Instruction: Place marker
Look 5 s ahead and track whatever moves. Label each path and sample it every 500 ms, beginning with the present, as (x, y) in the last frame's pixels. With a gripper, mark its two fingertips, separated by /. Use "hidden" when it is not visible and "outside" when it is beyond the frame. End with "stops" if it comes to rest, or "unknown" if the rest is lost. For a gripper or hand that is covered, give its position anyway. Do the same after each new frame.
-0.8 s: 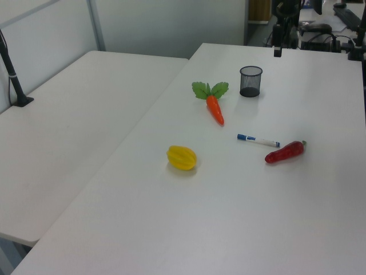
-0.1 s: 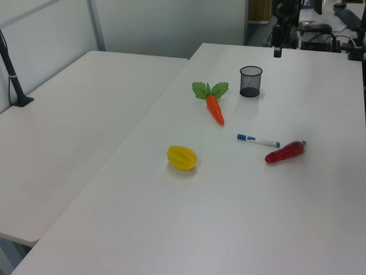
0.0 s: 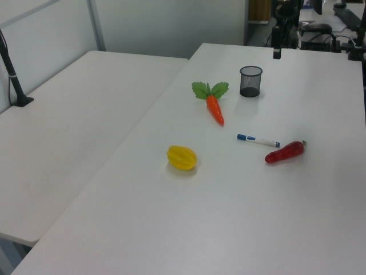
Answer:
blue and white marker: (259, 140) (259, 140) (259, 140) (259, 140) (259, 140) (260, 139) (258, 133) (263, 114) (272, 80) (275, 58) (269, 46)
gripper: (285, 46)/(278, 58) (278, 61)/(270, 74) (263, 91)/(255, 104) (260, 114)/(252, 128) (252, 128)/(246, 141) (250, 135)/(247, 140) (248, 135)/(246, 137) (253, 112)/(252, 114) (262, 77)/(260, 79) (273, 55)/(271, 57) (260, 41)/(257, 43)

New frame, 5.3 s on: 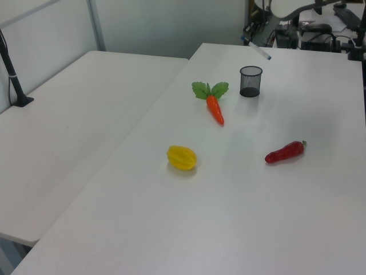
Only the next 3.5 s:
blue and white marker: (256, 48) (247, 53) (246, 61) (246, 68) (248, 78) stops
gripper: (249, 42)/(247, 44) (241, 46)/(239, 48) (240, 55)/(238, 57) (240, 56)/(237, 59) (245, 51)/(233, 61) (241, 56)/(229, 67) (252, 62)/(242, 74) (275, 49)/(268, 61)

